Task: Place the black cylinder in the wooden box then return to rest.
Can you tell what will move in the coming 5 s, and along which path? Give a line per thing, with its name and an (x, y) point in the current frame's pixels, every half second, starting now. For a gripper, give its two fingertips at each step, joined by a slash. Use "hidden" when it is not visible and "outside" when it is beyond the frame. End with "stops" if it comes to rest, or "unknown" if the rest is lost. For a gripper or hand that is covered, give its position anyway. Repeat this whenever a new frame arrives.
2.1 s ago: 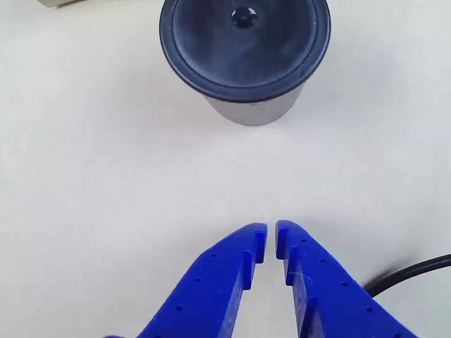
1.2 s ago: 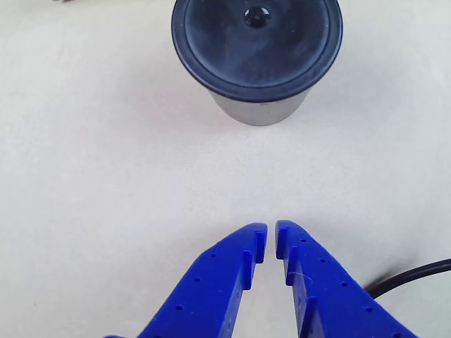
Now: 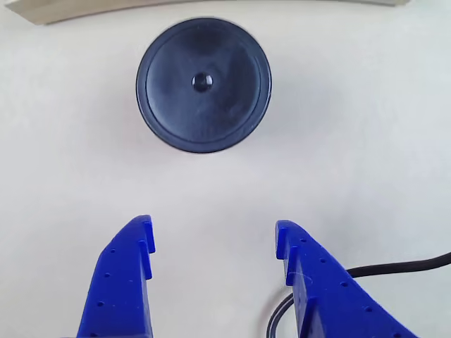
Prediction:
black cylinder: (204, 85) (201, 156) (185, 212) (185, 235) (205, 249) (208, 255) (212, 254) (217, 252) stops
blue gripper: (146, 218)/(280, 223) (114, 220)/(280, 223) (114, 220)/(280, 223) (114, 220)/(280, 223) (114, 220)/(280, 223) (120, 219)/(280, 223) (132, 218)/(281, 223) (145, 218)/(281, 223) (151, 218)/(281, 223) stops

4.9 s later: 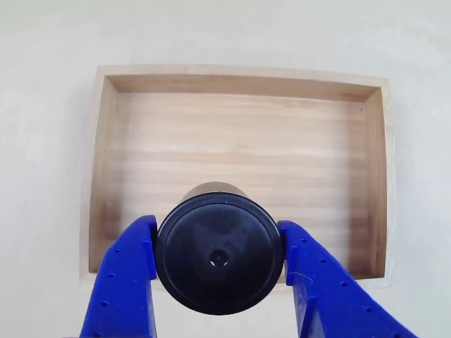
black cylinder: (219, 250) (219, 250) (219, 250) (219, 249) (216, 250) (213, 250) (213, 223) (210, 150) (212, 62) (221, 0) hidden
blue gripper: (151, 218)/(281, 223) (151, 218)/(281, 223) (151, 218)/(281, 223) (148, 218)/(281, 223) (132, 219)/(281, 223) (116, 220)/(280, 223) (107, 221)/(280, 223) (163, 221)/(280, 223) (241, 223)/(280, 223) (263, 225)/(280, 223) (263, 225)/(280, 223)

